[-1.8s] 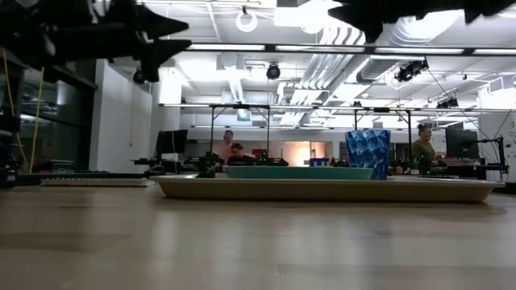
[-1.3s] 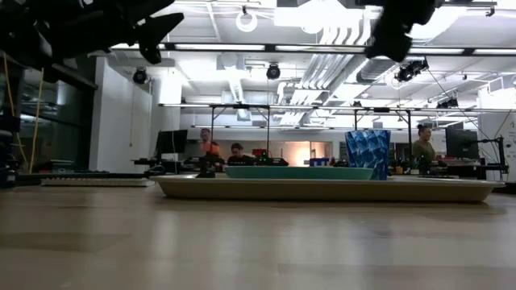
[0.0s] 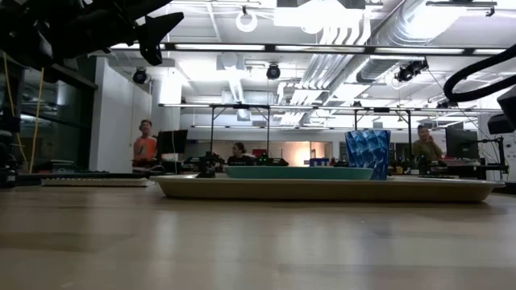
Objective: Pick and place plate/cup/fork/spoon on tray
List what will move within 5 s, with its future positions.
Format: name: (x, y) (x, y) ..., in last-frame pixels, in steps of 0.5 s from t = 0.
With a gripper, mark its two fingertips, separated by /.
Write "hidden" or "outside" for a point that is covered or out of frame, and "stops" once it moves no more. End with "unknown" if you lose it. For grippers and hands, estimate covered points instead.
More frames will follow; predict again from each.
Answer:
red-handled fork: hidden hidden (500, 206) (500, 206) (500, 206) (500, 206) (500, 206) (500, 203) (497, 180) (485, 137) (482, 136)
robot's left gripper: (182, 13)/outside (182, 14)/outside (184, 19)/(178, 4) (184, 20)/(178, 4) (184, 21)/(178, 5) stops

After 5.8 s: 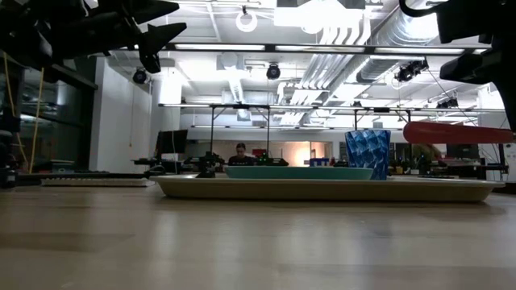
red-handled fork: (477, 135) (468, 107) (331, 31) (301, 74) (278, 69) (263, 72) (258, 74) (257, 74) (255, 76) (254, 79) (251, 84)
robot's left gripper: (185, 24)/(179, 8) (186, 27)/(180, 11) (204, 36)/(200, 16) (226, 65)/(225, 43) (227, 68)/(228, 45) (231, 80)/(233, 57) (238, 84)/(240, 60) (244, 77)/(246, 55) (245, 70)/(245, 69) (243, 77)/(243, 77) (243, 83)/(243, 82)
robot's right gripper: outside (511, 115)/(511, 115) (341, 40)/(341, 40) (315, 84)/(315, 84) (299, 78)/(299, 78) (281, 81)/(281, 81) (275, 78)/(275, 78) (273, 82)/(273, 82) (273, 80)/(273, 80) (273, 79)/(273, 79) (271, 80)/(270, 73)

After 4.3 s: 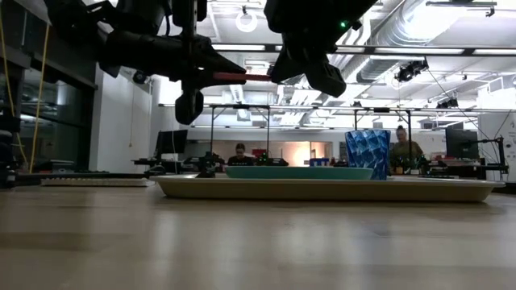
red-handled fork: (255, 78) (253, 81) (235, 97) (204, 134) (193, 166) (206, 166) (218, 167) (226, 164) (228, 167) (227, 171) (220, 175)
teal plate: (299, 173) (299, 173) (299, 173) (299, 173) (302, 173) (309, 173) (316, 173) (319, 173) (319, 173) (319, 173) (313, 173)
robot's left gripper: (245, 74)/(245, 73) (244, 79)/(244, 79) (230, 90)/(230, 90) (191, 131)/(191, 131) (188, 164)/(188, 164) (215, 163)/(215, 163) (225, 159)/(225, 159) (222, 168)/(222, 168) (218, 179)/(218, 179) (217, 182)/(220, 179) (214, 181)/(219, 177)
robot's right gripper: (273, 80)/(273, 80) (271, 80)/(271, 77) (308, 89)/(305, 77) (357, 76)/(357, 66) (360, 72)/(360, 62) (361, 73)/(361, 62) (364, 66)/(363, 56) (365, 60)/(365, 50) stops

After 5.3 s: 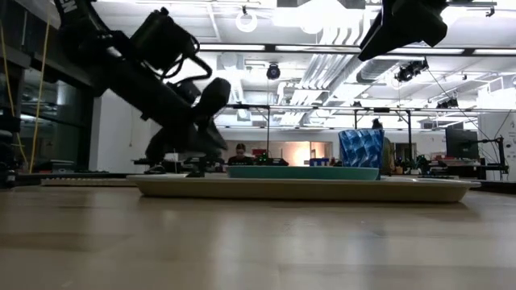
robot's left gripper: (223, 153)/(227, 149) (220, 34)/(221, 30) (159, 3)/(159, 2) (152, 2)/(152, 2) (152, 7)/(152, 7) stops
robot's right gripper: (360, 58)/(361, 50) (360, 69)/(361, 60) (379, 26)/(379, 26) outside outside (391, 3)/(391, 3) (279, 46)/(279, 46) (259, 153)/(259, 153) (250, 172)/(250, 172) (248, 172)/(248, 172) (282, 187)/(282, 187)

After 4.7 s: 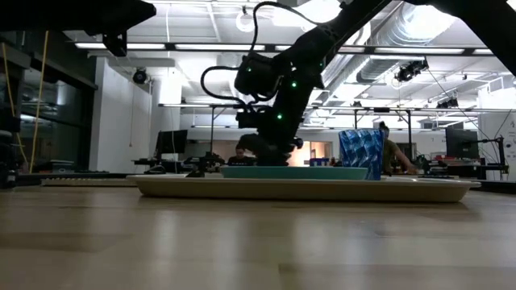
teal plate: (293, 173) (320, 173) (326, 173) stops
robot's left gripper: (155, 9)/(155, 9) (155, 9)/(155, 9) (155, 8)/(155, 8) (155, 7)/(155, 7) (155, 7)/(155, 7) (155, 7)/(155, 7) (155, 9)/(155, 9) (156, 11)/(156, 11) (153, 6)/(153, 6) (132, 33)/(131, 33) (129, 40)/(129, 40)
robot's right gripper: (260, 181)/(260, 181) (285, 184)/(285, 184) (247, 154)/(247, 154) (251, 169)/(251, 169) (245, 178)/(245, 178) (236, 172)/(236, 172) (278, 122)/(278, 122) (334, 49)/(334, 49) (355, 32)/(355, 32) (356, 32)/(356, 32) (385, 34)/(385, 34)

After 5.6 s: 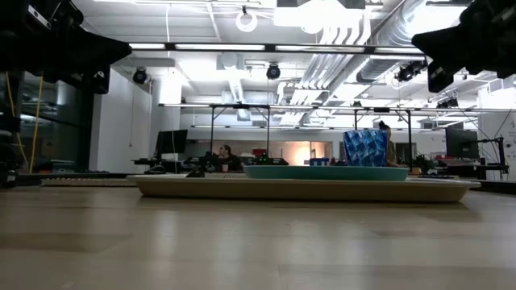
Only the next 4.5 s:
robot's right gripper: (412, 40)/(412, 40) (401, 73)/(401, 73) stops

